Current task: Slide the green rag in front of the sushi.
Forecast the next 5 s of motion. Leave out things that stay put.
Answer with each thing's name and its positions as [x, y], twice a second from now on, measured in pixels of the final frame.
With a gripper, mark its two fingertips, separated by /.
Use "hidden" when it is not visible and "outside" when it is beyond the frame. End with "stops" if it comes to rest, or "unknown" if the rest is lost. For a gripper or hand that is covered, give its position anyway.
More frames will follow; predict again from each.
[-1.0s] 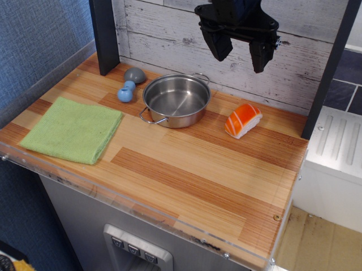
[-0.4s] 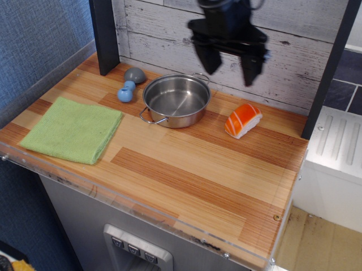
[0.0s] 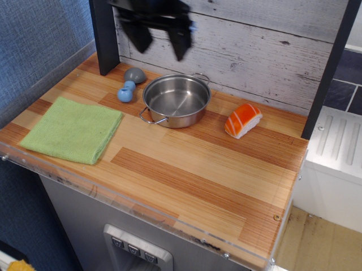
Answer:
green rag: [74, 130] [74, 130] [74, 130] [74, 130] [74, 130] [77, 130] [89, 134] [125, 147] [163, 162] [201, 182] [200, 186]
black robot gripper: [143, 53]/[180, 60] [83, 68]/[119, 75] [52, 94]/[87, 101] [63, 119]/[98, 126] [75, 132]/[109, 140] [78, 133]/[112, 141] [90, 135]/[125, 146] [128, 147]/[163, 161] [166, 162]/[203, 180] [206, 182]/[245, 203] [199, 180]/[239, 200]

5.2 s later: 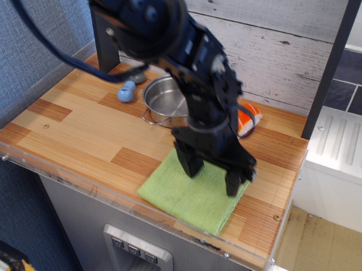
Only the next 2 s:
black robot gripper: [191, 177]/[231, 196] [193, 126]/[236, 142] [192, 109]/[238, 122] [192, 102]/[239, 115] [192, 102]/[239, 115]

